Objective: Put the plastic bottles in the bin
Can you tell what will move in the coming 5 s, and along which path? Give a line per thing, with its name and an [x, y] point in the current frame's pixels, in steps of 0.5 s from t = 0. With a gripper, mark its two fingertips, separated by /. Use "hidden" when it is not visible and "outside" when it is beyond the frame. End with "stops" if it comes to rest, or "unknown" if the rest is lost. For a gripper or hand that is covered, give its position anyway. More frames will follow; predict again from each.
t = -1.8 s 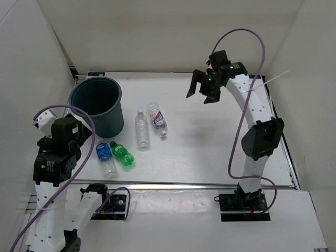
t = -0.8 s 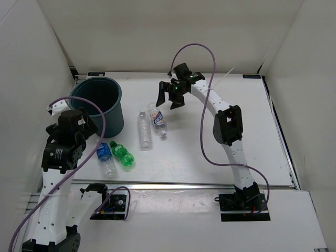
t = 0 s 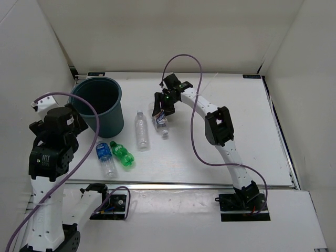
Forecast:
clear bottle with orange-blue label: [159, 120] [156, 107] [127, 58] [116, 62] [100, 79] [99, 100] [99, 107] stops
clear unlabeled bottle: [141, 130] [144, 130] [142, 130] [142, 130] [143, 130] [142, 130] [145, 135] [146, 137] [142, 118] [113, 70] [107, 80]
robot's left gripper: [53, 132]/[75, 120] [42, 129]/[64, 114] [55, 132]/[78, 120] [62, 130]/[84, 120] [63, 131]/[85, 121] [60, 144]/[79, 130] [61, 152]/[79, 137] [63, 150]/[81, 136] [62, 149]/[80, 136] [68, 143]/[87, 131] [73, 140]/[93, 129]
robot's right gripper: [154, 116]/[162, 117] [153, 106]/[161, 108] [122, 52]/[129, 53] [112, 60]/[119, 61] [96, 74]/[108, 75] [133, 64]/[149, 67] [140, 124]/[156, 124] [138, 134]/[150, 133] [141, 127]/[150, 126] [104, 57]/[113, 57] [100, 73]/[114, 73]

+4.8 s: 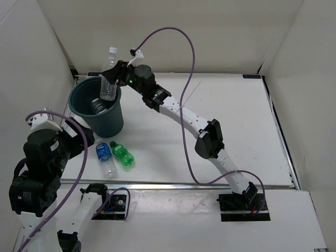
clear unlabeled bottle: [109, 75] [104, 87] [99, 99] [99, 99] [99, 99] [99, 99] [99, 99] [100, 99] [100, 99] [101, 97] [102, 95]
clear bottle with blue label: [106, 159] [106, 159] [106, 159] [107, 159] [108, 159] [108, 160] [78, 122] [79, 104] [94, 95] [88, 98] [90, 96]
robot's left gripper: [71, 141]/[91, 130] [77, 144]/[96, 133] [101, 161]/[115, 150] [102, 161]/[116, 149] [98, 160]/[111, 147] [106, 165]/[112, 157] [85, 136]/[90, 128] [66, 84]/[75, 73] [67, 103]/[79, 86] [118, 143]/[129, 130] [129, 152]/[139, 138]
robot's right gripper: [103, 72]/[111, 72] [104, 73]/[120, 72] [145, 50]/[163, 50] [175, 56]/[192, 60] [174, 58]/[190, 62] [177, 59]/[193, 63] [179, 62]/[194, 67] [178, 62]/[193, 67] [182, 71]/[197, 76] [179, 78]/[193, 83] [181, 87]/[195, 92]

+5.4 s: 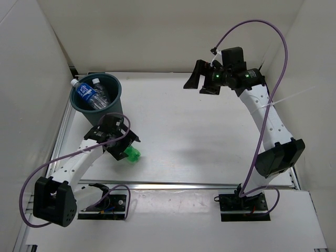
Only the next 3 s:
green bottle: [128, 150] [125, 153] [124, 153] [118, 128] [105, 75] [99, 77] [104, 93]
robot's left gripper: [127, 155]/[138, 141] [122, 165]/[134, 152] [124, 166]/[133, 156] [120, 150]/[129, 138] [108, 91]/[122, 81] [97, 95]/[109, 85] [80, 97]/[97, 85]
robot's right gripper: [184, 87]/[199, 91] [185, 88]/[200, 92] [187, 90]/[202, 94] [186, 97]/[201, 101] [183, 99]/[198, 103] [185, 99]/[200, 102] [188, 97]/[204, 101]

